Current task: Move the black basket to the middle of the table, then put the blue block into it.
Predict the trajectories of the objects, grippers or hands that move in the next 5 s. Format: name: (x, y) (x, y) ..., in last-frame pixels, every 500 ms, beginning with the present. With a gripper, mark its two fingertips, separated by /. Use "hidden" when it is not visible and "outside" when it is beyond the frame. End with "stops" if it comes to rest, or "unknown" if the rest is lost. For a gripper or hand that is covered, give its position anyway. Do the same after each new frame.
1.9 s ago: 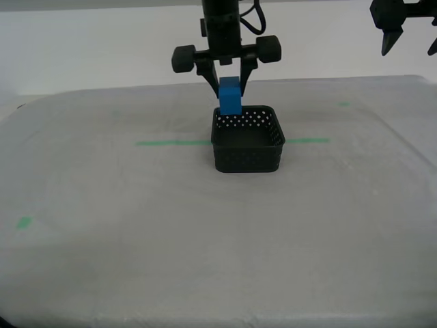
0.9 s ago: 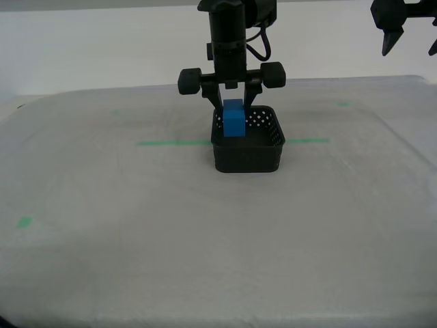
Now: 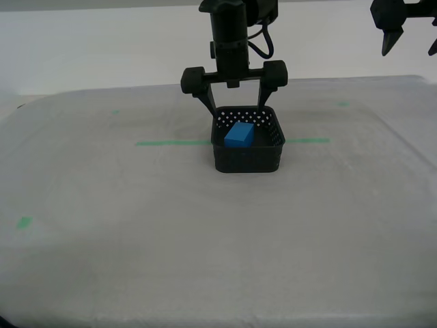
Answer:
left gripper: (217, 118)/(259, 115) (217, 118)/(259, 114) (197, 99)/(240, 96) (176, 80)/(221, 79) (156, 61)/(201, 61) (140, 64)/(185, 63) (124, 67)/(168, 66) (110, 69)/(153, 68) (106, 71)/(148, 70) stops

